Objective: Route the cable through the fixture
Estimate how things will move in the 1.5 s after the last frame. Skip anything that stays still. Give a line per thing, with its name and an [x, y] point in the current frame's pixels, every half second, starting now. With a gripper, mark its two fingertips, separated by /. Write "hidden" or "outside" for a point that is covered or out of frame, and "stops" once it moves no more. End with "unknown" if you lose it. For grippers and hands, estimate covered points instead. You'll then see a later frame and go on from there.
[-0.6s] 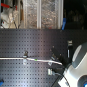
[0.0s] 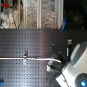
white cable with green marker: [35, 59] [30, 57] [28, 57] [28, 57]
robot's right gripper: [62, 39]/[63, 38] [55, 33]/[55, 32] [48, 29]/[49, 28] [49, 31]/[49, 30]

